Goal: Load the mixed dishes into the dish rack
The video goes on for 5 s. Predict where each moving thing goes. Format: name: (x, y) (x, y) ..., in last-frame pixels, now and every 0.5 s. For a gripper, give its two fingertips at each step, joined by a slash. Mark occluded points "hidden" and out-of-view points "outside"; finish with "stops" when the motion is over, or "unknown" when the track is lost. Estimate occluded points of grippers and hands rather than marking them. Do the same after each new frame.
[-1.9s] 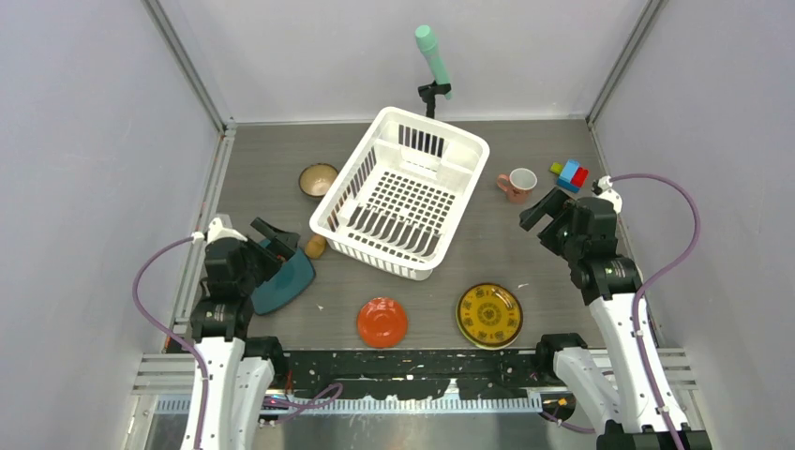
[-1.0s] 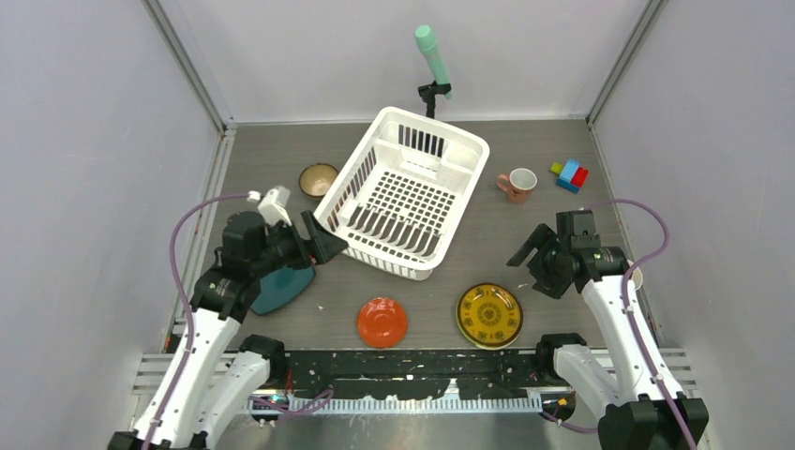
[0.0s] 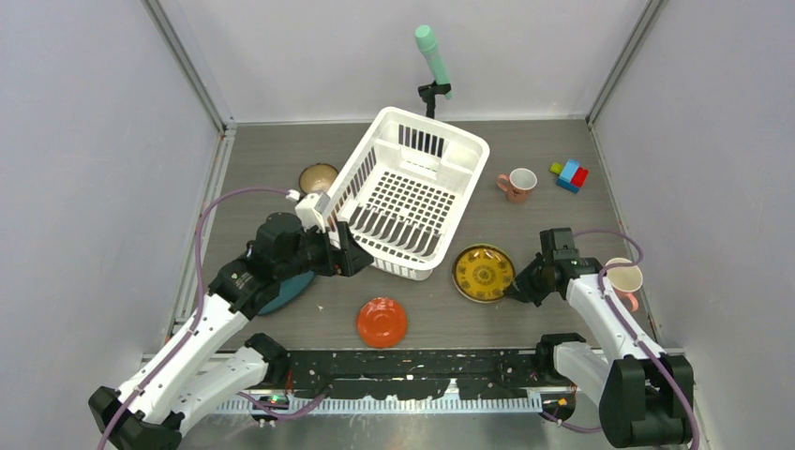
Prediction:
yellow patterned plate: (483, 272) (498, 254) (505, 208) (494, 205) (481, 202) (491, 246) (480, 254) (483, 264) stops
robot's left gripper: (346, 254)/(372, 256) (350, 251)/(377, 256) (403, 245)/(427, 275) (441, 229)/(448, 268) (455, 226)/(455, 264) (348, 225)/(380, 249) (298, 263)/(335, 265) (294, 282)/(327, 279) (293, 281)/(324, 276) (301, 277)/(316, 271) (294, 275)/(300, 272)
robot's right gripper: (507, 293)/(507, 294) (520, 271)/(520, 272) (532, 228)/(533, 229) (507, 220)/(508, 220) (505, 220)/(506, 221) (515, 265)/(515, 265) (502, 273)/(502, 273) (496, 263)/(511, 282) (498, 253)/(515, 273) (497, 249)/(513, 270) (495, 247)/(511, 267)

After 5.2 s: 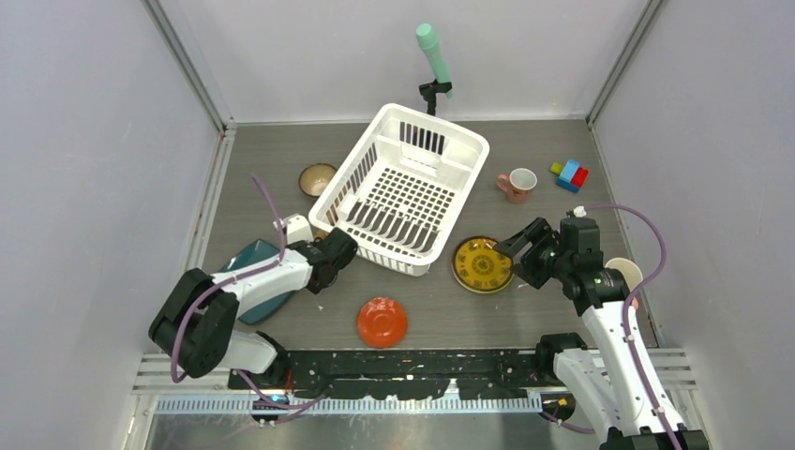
teal square plate: (257, 281) (255, 283) (260, 285) (256, 280) (255, 272) (257, 269) (257, 269) (258, 268) (269, 261) (281, 255) (285, 248)
small tan wooden piece: (316, 245) hidden (316, 245) (316, 245) (316, 245) (316, 245) (316, 245) (316, 245) (318, 242) (324, 236) (327, 232)
robot's left gripper: (299, 269)/(300, 269) (282, 276)/(307, 262) (242, 301)/(258, 266) (290, 275)/(297, 244) (305, 288)/(318, 257) (239, 261)/(268, 232) (198, 289)/(213, 253) (218, 298)/(228, 265) (236, 287)/(246, 258) (262, 287)/(268, 260) (264, 278)/(266, 255)
robot's right gripper: (495, 247)/(511, 266) (494, 246)/(509, 266) (492, 239)/(506, 258) (494, 217)/(509, 237) (481, 215)/(497, 233) (402, 230)/(424, 237) (327, 275)/(353, 275) (341, 258)/(366, 258) (375, 243)/(399, 245) (379, 244)/(402, 247) (383, 240)/(404, 242)

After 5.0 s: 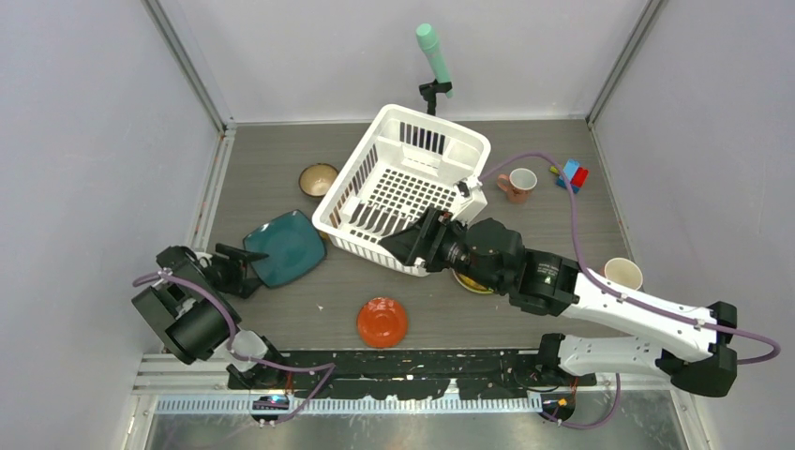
teal square plate: (284, 249) (287, 245) (287, 245) (291, 237) (268, 236) (260, 201) (247, 148) (347, 145) (391, 149) (411, 163) (436, 176)
robot's left gripper: (265, 278)/(266, 255) (265, 276)/(268, 257) (266, 272)/(269, 257) (272, 262)/(272, 261) (243, 254)/(244, 252) (237, 237)/(238, 235) (226, 181)/(226, 180) (318, 164)/(318, 163) (356, 164)/(356, 163) (362, 176)/(365, 164) (381, 172)/(404, 200)
robot's right gripper: (383, 240)/(404, 242) (402, 235)/(420, 234) (401, 234)/(420, 232) (401, 233)/(419, 232) (387, 234)/(407, 235) (389, 221)/(411, 225) (394, 191)/(419, 200) (413, 162)/(440, 175) (420, 161)/(440, 174) (434, 171)/(435, 172) (460, 188)/(461, 190)

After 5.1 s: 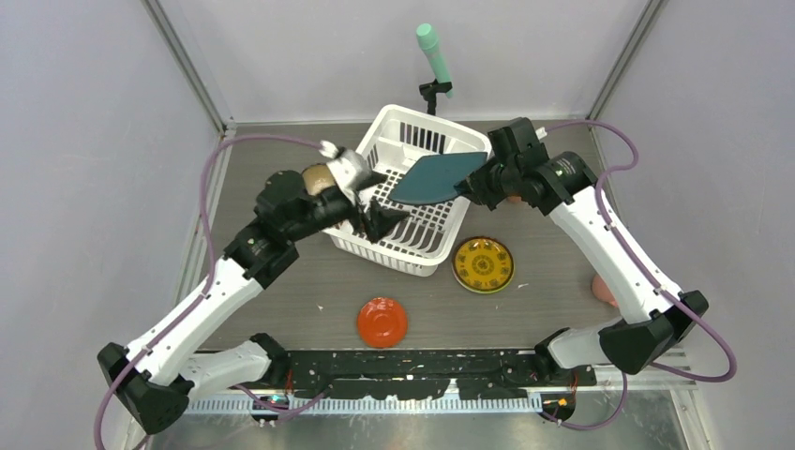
teal square plate: (439, 178) (429, 188) (427, 191) (425, 196) (422, 202) (424, 203) (424, 207) (428, 219) (436, 221) (442, 223) (442, 223)
robot's left gripper: (387, 178)/(409, 211) (425, 207)/(431, 239) (428, 209)/(431, 224) (432, 216)/(433, 218) (420, 212)/(421, 214) (409, 190)/(410, 190) (423, 180)/(425, 180) (436, 200)/(437, 201) (442, 199)/(474, 199) (401, 183)/(434, 179) (339, 193)/(370, 188)
robot's right gripper: (459, 188)/(460, 190) (443, 199)/(445, 201) (443, 201)/(445, 203) (443, 194)/(451, 207) (461, 167)/(474, 196) (477, 170)/(492, 199) (479, 175)/(495, 202) (484, 181)/(501, 208) (487, 184)/(506, 213) (485, 199)/(507, 225) (475, 221)/(498, 242)

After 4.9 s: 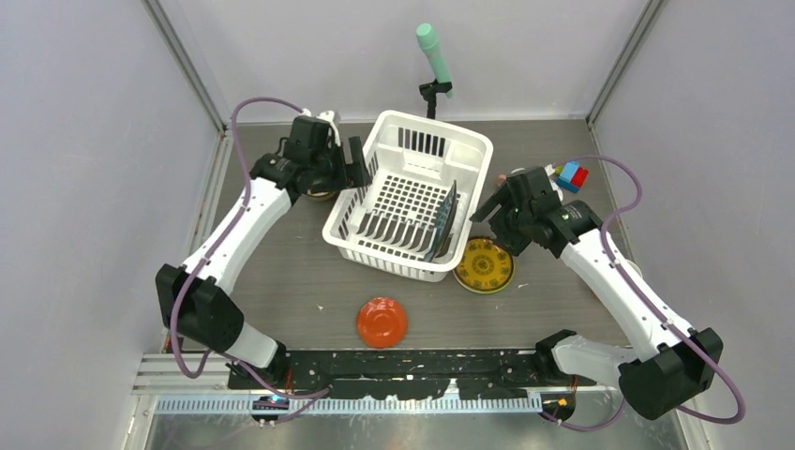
robot's left gripper: (339, 186)/(371, 180) (340, 200)/(357, 197) (324, 190)/(349, 187) (331, 210)/(349, 206) (336, 220)/(343, 219) (319, 222)/(344, 219) (318, 214)/(354, 216) (350, 265)/(382, 285) (370, 270)/(401, 291) (373, 271)/(404, 292) (380, 272)/(410, 294)
robot's right gripper: (473, 218)/(495, 240) (470, 231)/(495, 247) (459, 230)/(479, 243) (460, 230)/(465, 233) (458, 225)/(468, 230) (482, 215)/(505, 225) (511, 250)/(534, 267) (505, 263)/(521, 279) (506, 272)/(513, 279) (522, 271)/(523, 272) (514, 270)/(517, 273)

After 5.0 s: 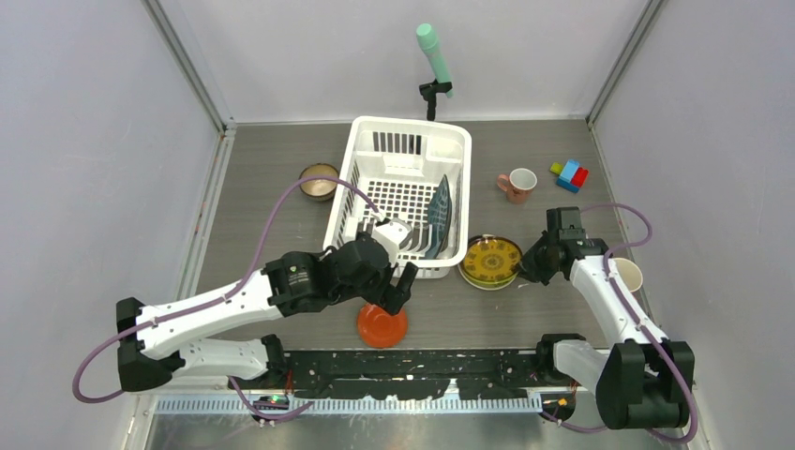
yellow patterned plate: (491, 259) (488, 261) (490, 261) (488, 260) (488, 260) (489, 261) (493, 261) (504, 255) (507, 265) stops
robot's left gripper: (380, 272)/(410, 294) (380, 272)/(410, 294) (381, 273)/(411, 295) (383, 273)/(412, 295) (383, 271)/(412, 295) (383, 271)/(412, 295) (398, 276)/(423, 304) (467, 280)/(473, 317) (490, 283)/(489, 300) (490, 283)/(489, 295) (487, 278)/(485, 289)
robot's right gripper: (515, 271)/(517, 273) (511, 278)/(514, 280) (516, 275)/(518, 277) (504, 276)/(519, 290) (507, 276)/(517, 285) (511, 279)/(513, 281) (516, 274)/(518, 276) (528, 270)/(530, 273) (528, 281)/(531, 284) stops

